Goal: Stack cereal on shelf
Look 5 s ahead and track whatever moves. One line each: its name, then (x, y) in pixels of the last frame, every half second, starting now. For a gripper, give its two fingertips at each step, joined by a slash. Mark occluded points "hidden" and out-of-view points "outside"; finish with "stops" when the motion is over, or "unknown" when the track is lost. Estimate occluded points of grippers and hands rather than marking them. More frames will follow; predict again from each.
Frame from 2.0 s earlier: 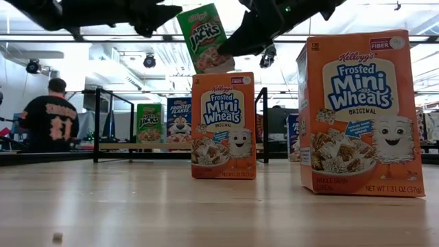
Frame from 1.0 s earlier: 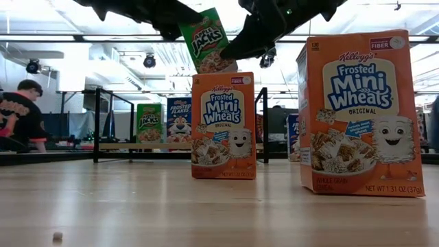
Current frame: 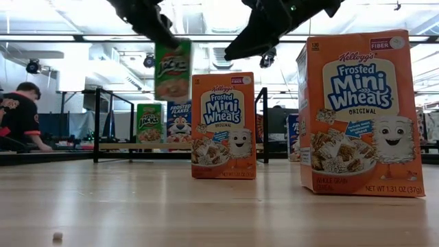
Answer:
green Apple Jacks box: (173, 71) (146, 89) (141, 108) (141, 117) (142, 118) stops
robot's left gripper: (178, 48)/(174, 47) (154, 70)/(151, 71) (148, 88)/(147, 89) (146, 97)/(146, 98) (147, 97)/(147, 98) (145, 97)/(146, 99) (147, 85)/(147, 86) (145, 88)/(144, 87) (140, 108)/(140, 108) (142, 116)/(142, 116) (141, 101)/(141, 101)
robot's right gripper: (225, 53)/(224, 58) (228, 56)/(226, 61) (228, 54)/(224, 61) (226, 56)/(223, 62) (226, 55)/(223, 62) (226, 55)/(223, 62) (228, 59)/(224, 64) (231, 64)/(227, 69) stops

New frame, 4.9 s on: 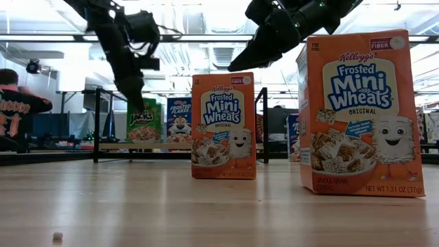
robot's left gripper: (142, 109)/(142, 109) (132, 96)/(132, 96) (136, 100)/(136, 100) (137, 99)/(137, 99) (139, 80)/(139, 80) (131, 90)/(131, 90) (132, 96)/(132, 96) (136, 99)/(136, 99) (138, 91)/(138, 91) (156, 78)/(156, 78) (171, 46)/(171, 46)
robot's right gripper: (231, 65)/(227, 69) (231, 65)/(227, 70) (231, 65)/(227, 70) (232, 66)/(228, 71) (232, 67)/(228, 71) (232, 67)/(228, 72) (232, 67)/(228, 72) (232, 67)/(228, 72) (232, 67)/(228, 72) (232, 67)/(229, 72) (230, 52)/(229, 65)

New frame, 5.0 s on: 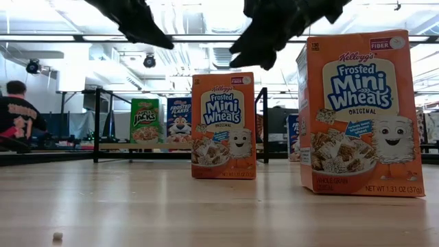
orange Mini Wheats box: (224, 126) (224, 126) (224, 126) (224, 126) (224, 126) (224, 126) (224, 126) (224, 126) (224, 126) (216, 89) (206, 66)
robot's left gripper: (171, 46)/(171, 46) (157, 21)/(157, 21) (145, 9)/(145, 9) (144, 22)/(144, 22) (142, 15)/(142, 15) (143, 9)/(143, 9) (142, 6)/(142, 6) stops
robot's right gripper: (230, 52)/(229, 65) outside/(230, 22) outside/(230, 14) (235, 24)/(235, 47) (229, 57)/(230, 72) (215, 50)/(218, 65) (221, 63)/(224, 77) (224, 90)/(227, 99) (226, 91)/(227, 98) (220, 60)/(221, 68) (209, 48)/(210, 50)

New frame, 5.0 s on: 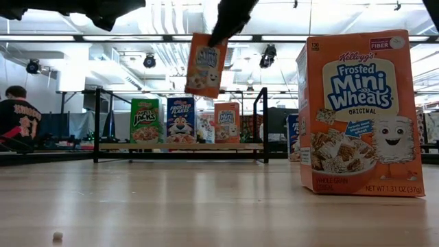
orange Mini Wheats box: (206, 66) (224, 96) (225, 104) (227, 115) (228, 120) stops
robot's right gripper: (209, 48)/(210, 50) (229, 85)/(229, 86) (226, 89)/(225, 90) (227, 105)/(227, 104) (228, 106)/(227, 105) (227, 106)/(227, 105) (225, 102)/(225, 100) (224, 97)/(224, 96) (230, 73)/(231, 75) (261, 74)/(260, 78) (285, 84)/(284, 87)

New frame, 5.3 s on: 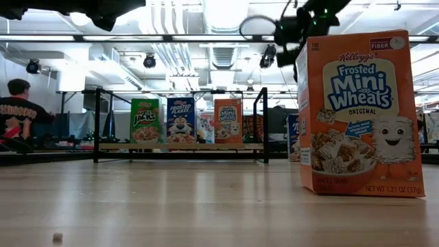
blue Frosted Flakes box: (302, 138) (302, 138) (302, 138) (302, 138) (302, 131) (293, 94) (264, 57) (235, 82) (213, 105) (213, 115) (212, 116)
robot's right gripper: (298, 102)/(297, 104) (299, 111)/(298, 112) (299, 121)/(298, 121) (302, 128)/(300, 128) (304, 124)/(303, 124) (292, 81)/(293, 84) (265, 34)/(266, 37) (227, 46)/(228, 49) (217, 98)/(216, 98) (215, 104)/(215, 104) (212, 104)/(212, 102)

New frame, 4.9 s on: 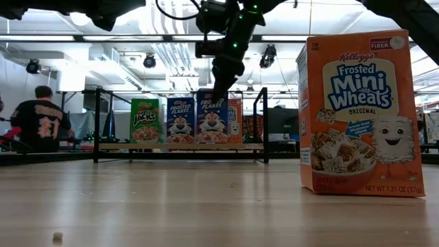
blue Frosted Flakes box: (213, 117) (210, 116) (209, 117) (209, 117) (209, 117) (209, 117) (209, 117) (209, 117) (195, 117) (189, 118) (183, 118)
robot's right gripper: (213, 104)/(213, 103) (211, 103)/(210, 102) (211, 103)/(211, 103) (211, 103)/(210, 103) (209, 100)/(209, 99) (213, 74)/(213, 76) (233, 89)/(233, 89) (230, 106)/(230, 106) (212, 103)/(212, 103) (211, 107)/(211, 107) (200, 105)/(200, 105)

